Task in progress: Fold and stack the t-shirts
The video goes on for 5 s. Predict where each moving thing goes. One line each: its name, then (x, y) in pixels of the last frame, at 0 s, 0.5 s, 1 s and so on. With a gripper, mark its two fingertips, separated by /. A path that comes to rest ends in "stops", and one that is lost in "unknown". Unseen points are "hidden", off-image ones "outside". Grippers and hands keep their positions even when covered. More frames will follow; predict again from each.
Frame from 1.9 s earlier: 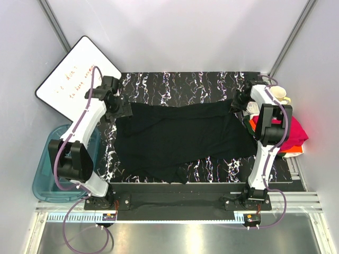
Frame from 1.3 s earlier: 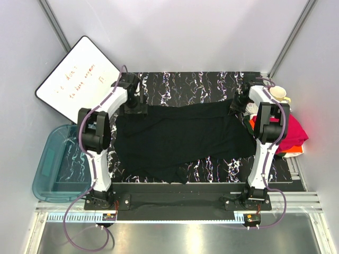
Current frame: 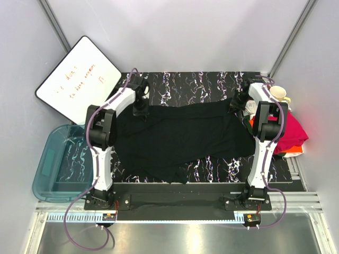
black t-shirt: (180, 139) (180, 139) (180, 139) (180, 139) (180, 139) (180, 139) (180, 140) (180, 140) (180, 140) (180, 136) (180, 125)
robot's left gripper: (145, 120)/(145, 120) (137, 121)/(150, 121) (137, 118)/(148, 118) (143, 121)/(143, 121) (140, 116)/(140, 116) (145, 128)/(145, 128) (135, 139)/(149, 143) (146, 122)/(146, 122) (142, 119)/(142, 119) (144, 116)/(144, 116) (143, 102)/(143, 102)
robot's right gripper: (229, 113)/(229, 113) (229, 113)/(229, 113) (229, 113)/(229, 113) (229, 113)/(229, 113) (229, 114)/(229, 114) (223, 111)/(231, 114) (219, 108)/(233, 115) (224, 104)/(227, 105) (219, 110)/(219, 110) (219, 110)/(219, 110) (218, 99)/(218, 99)

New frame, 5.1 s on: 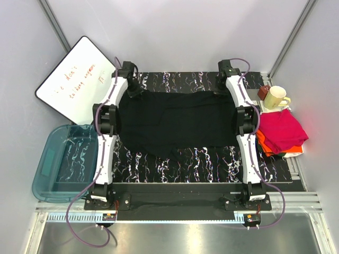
robot's left gripper: (141, 98)/(141, 98) (145, 100)/(158, 95) (141, 153)/(156, 146) (144, 161)/(161, 157) (155, 153)/(161, 151) (156, 149)/(156, 149) (149, 156)/(152, 155) (145, 161)/(156, 160) (152, 161)/(162, 160) (160, 160)/(160, 160) (151, 146)/(151, 146)
robot's right gripper: (217, 97)/(217, 97) (223, 86)/(231, 88) (238, 130)/(252, 140) (234, 134)/(247, 145) (233, 133)/(246, 145) (235, 138)/(241, 143) (235, 135)/(235, 135) (234, 136)/(234, 136) (234, 136)/(234, 136) (233, 136)/(233, 136) (232, 134)/(232, 134)

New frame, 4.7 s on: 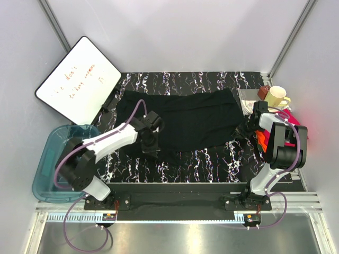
black t-shirt: (178, 124) (176, 119) (175, 114) (177, 113) (177, 112) (177, 112) (177, 112) (178, 112) (182, 115) (182, 119) (182, 121)
robot's left gripper: (157, 155)/(157, 155) (145, 138)/(145, 138) (137, 110)/(137, 110) (137, 98)/(137, 98) (125, 96)/(140, 91) (133, 98)/(150, 94) (169, 106)/(172, 106) (166, 117)/(166, 117) (150, 124)/(150, 124) (150, 111)/(150, 111) (156, 106)/(156, 106)
robot's right gripper: (232, 136)/(232, 136) (233, 126)/(233, 126) (232, 115)/(232, 115) (230, 108)/(230, 108) (223, 105)/(227, 110) (220, 99)/(230, 108) (213, 80)/(226, 84) (214, 99)/(214, 99) (217, 105)/(217, 105) (207, 129)/(207, 129) (199, 114)/(199, 114)

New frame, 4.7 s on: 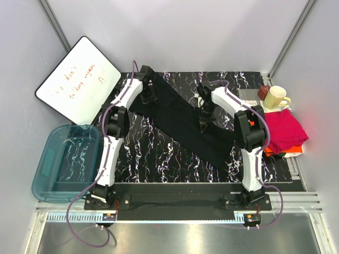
black t-shirt: (182, 121) (182, 121) (182, 121) (186, 121) (194, 121) (197, 122) (197, 122) (184, 126) (180, 125) stops
robot's left gripper: (154, 107)/(154, 107) (170, 106)/(170, 106) (171, 125)/(171, 125) (184, 146)/(184, 146) (161, 157)/(161, 157) (193, 136)/(193, 136) (201, 152)/(201, 152) (170, 151)/(170, 151) (155, 143)/(160, 143) (147, 165)/(162, 161) (159, 172)/(171, 167)
robot's right gripper: (202, 132)/(202, 132) (186, 95)/(186, 95) (178, 104)/(178, 104) (184, 104)/(184, 104) (204, 106)/(204, 106) (207, 93)/(207, 93) (228, 81)/(228, 81) (224, 88)/(224, 88) (205, 98)/(205, 98) (205, 132)/(216, 138) (203, 160)/(213, 169)

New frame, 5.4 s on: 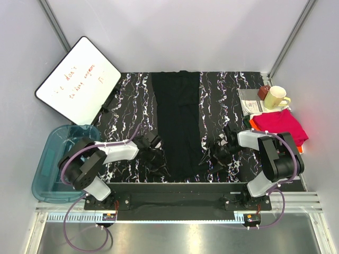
black t-shirt: (180, 125) (180, 125) (179, 111) (179, 105) (178, 103) (178, 102) (178, 102) (178, 102) (177, 103) (176, 108) (176, 108)
robot's left gripper: (167, 175)/(170, 174) (167, 172)/(167, 172) (171, 143)/(171, 143) (167, 114)/(167, 114) (157, 108)/(171, 101) (153, 121)/(168, 115) (158, 134)/(167, 129) (164, 131)/(164, 131) (162, 135)/(162, 135) (157, 139)/(157, 139) (160, 105)/(160, 105)
robot's right gripper: (199, 164)/(209, 172) (202, 165)/(202, 165) (199, 134)/(199, 134) (194, 112)/(194, 112) (191, 95)/(193, 96) (189, 96)/(200, 101) (195, 126)/(204, 131) (192, 126)/(197, 129) (195, 128)/(195, 128) (195, 133)/(195, 133) (195, 106)/(195, 106)

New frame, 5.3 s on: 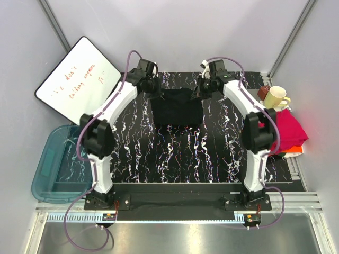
black t-shirt: (177, 107) (177, 105) (176, 103) (177, 103) (177, 104) (177, 105) (177, 105) (174, 106) (170, 110) (185, 125) (201, 139)
robot's left gripper: (164, 98)/(164, 98) (154, 92)/(161, 89) (146, 101)/(160, 94) (163, 98)/(163, 98) (167, 113)/(167, 113) (164, 111)/(164, 111) (150, 117)/(162, 112) (146, 118)/(158, 113) stops
robot's right gripper: (192, 99)/(192, 99) (184, 86)/(189, 87) (185, 87)/(197, 91) (183, 87)/(183, 87) (182, 102)/(182, 102) (184, 96)/(192, 100) (195, 103)/(207, 110) (190, 98)/(201, 106) (181, 110)/(181, 110) (208, 131)/(208, 131) (216, 137)/(216, 137)

